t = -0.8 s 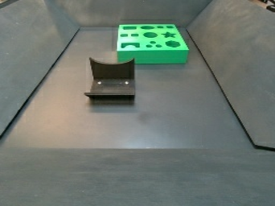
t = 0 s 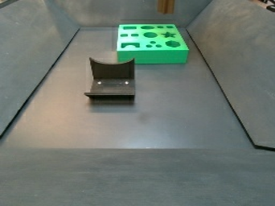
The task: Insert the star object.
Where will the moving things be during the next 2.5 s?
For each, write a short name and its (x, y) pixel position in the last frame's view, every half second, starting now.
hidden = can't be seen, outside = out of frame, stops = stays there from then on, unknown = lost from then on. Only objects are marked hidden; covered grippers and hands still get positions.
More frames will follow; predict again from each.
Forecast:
brown star peg: (166, 2) (166, 11) (168, 18) (172, 20) (168, 19) (168, 22)

